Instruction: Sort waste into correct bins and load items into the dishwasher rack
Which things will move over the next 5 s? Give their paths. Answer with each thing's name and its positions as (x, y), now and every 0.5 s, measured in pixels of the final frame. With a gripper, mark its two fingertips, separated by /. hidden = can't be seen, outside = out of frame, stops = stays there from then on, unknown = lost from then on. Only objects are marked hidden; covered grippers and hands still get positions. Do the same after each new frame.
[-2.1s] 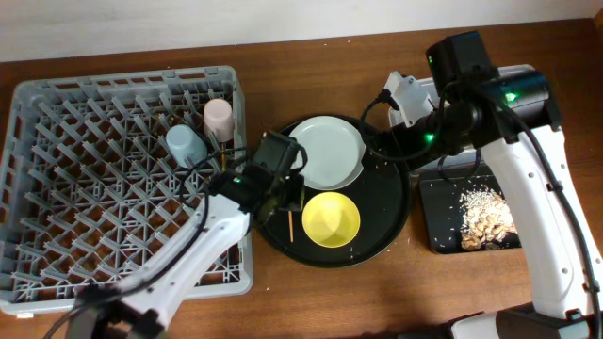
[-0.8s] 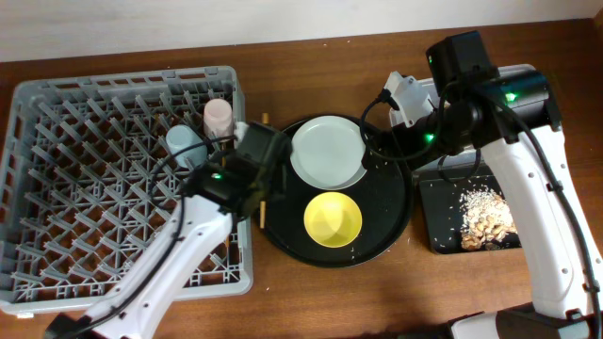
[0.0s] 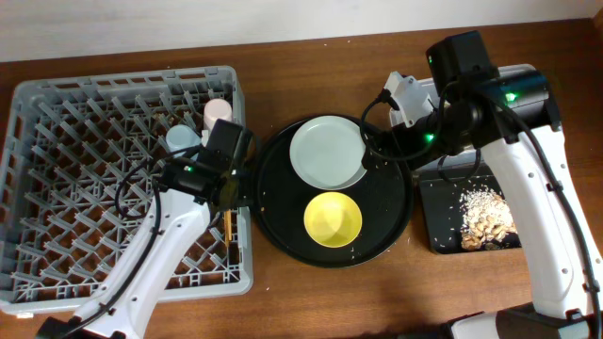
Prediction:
wooden chopstick: (228, 191) (225, 227) stops
yellow bowl: (333, 219) (333, 219) (333, 219) (333, 219) (332, 219) (322, 211) (274, 181) (224, 167) (230, 169) (214, 186) (204, 195)
robot's left gripper: (227, 192)/(227, 192) (219, 198)/(232, 197) (255, 209)/(267, 208) (294, 221)/(308, 223) (352, 231)/(366, 239) (347, 236)/(348, 237) (278, 165)/(278, 165) (232, 153)/(232, 153) (225, 167)/(225, 167) (193, 181)/(193, 177) (169, 177)/(169, 177)
robot's right gripper: (365, 165)/(406, 146) (365, 165)/(406, 146) (365, 165)/(406, 146) (364, 146)/(407, 127) (493, 122)/(546, 131) stops

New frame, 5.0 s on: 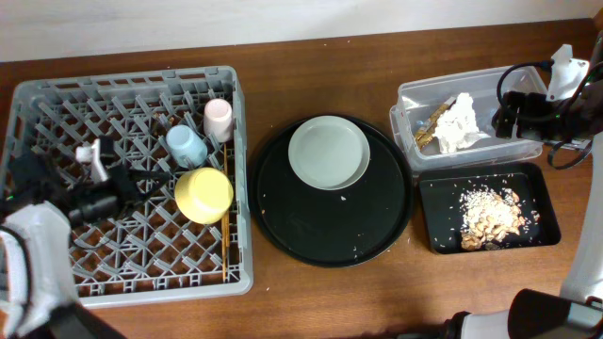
pale grey plate: (329, 153) (329, 153) (329, 153) (329, 153) (328, 153) (325, 146) (296, 121) (217, 134) (213, 148) (220, 146) (224, 149)
robot's left gripper: (169, 177)/(169, 177) (187, 201)/(187, 201) (218, 131)/(253, 131) (354, 154)/(377, 164) (359, 173)/(368, 177) (358, 173)/(358, 173) (318, 116)/(318, 116) (208, 131)/(208, 131) (198, 133)/(198, 133) (203, 131)/(203, 123) (193, 120)/(204, 115)

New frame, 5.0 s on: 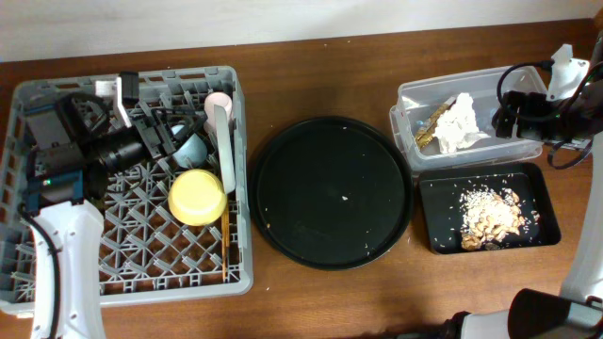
robot's left gripper: (193, 120)/(204, 115) (147, 136)/(180, 115) (146, 136)/(179, 115) (146, 136)/(179, 115) (146, 136)/(179, 115) (146, 136)/(179, 115) (146, 136)/(179, 115) (147, 140)/(180, 119) (150, 220)/(192, 209) (124, 203)/(177, 203) (137, 229)/(183, 216)
robot's right gripper: (493, 122)/(547, 131) (493, 121)/(547, 131) (455, 183)/(524, 157) (475, 223)/(558, 202) (408, 200)/(459, 184) (404, 208)/(452, 195) stops

